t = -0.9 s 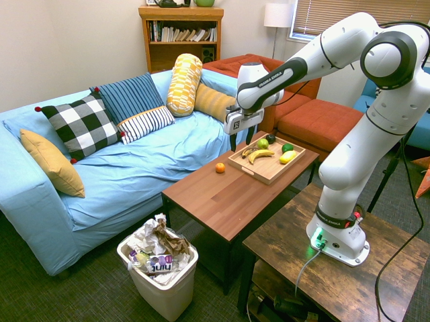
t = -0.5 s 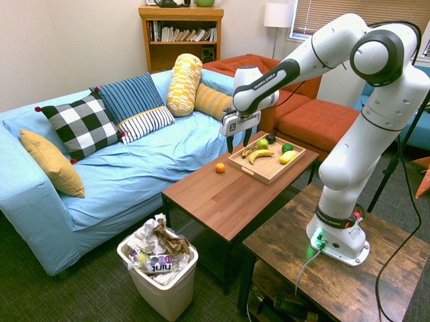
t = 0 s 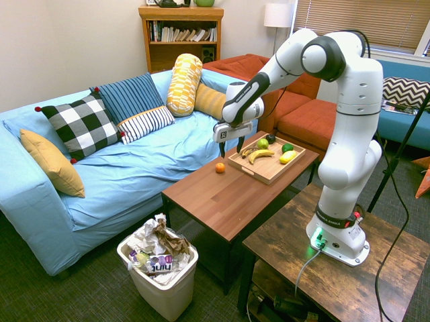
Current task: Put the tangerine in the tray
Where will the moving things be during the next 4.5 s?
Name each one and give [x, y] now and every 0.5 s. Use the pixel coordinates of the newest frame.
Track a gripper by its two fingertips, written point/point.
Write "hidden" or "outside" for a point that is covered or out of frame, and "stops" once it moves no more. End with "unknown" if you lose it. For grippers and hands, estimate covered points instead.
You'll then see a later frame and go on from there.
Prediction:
orange tangerine: [220, 168] [220, 168] [220, 168] [220, 168] [220, 168] [222, 165] [246, 152] [267, 152] [272, 163] [269, 168]
robot gripper: [223, 158]/[238, 152] [218, 167]/[232, 162] [216, 169]/[230, 165] [214, 170]/[229, 167] [215, 170]/[226, 168] [218, 168]/[227, 165] [242, 155]/[250, 152] [263, 155]/[272, 152] [268, 165]/[277, 163] [265, 170]/[273, 168]

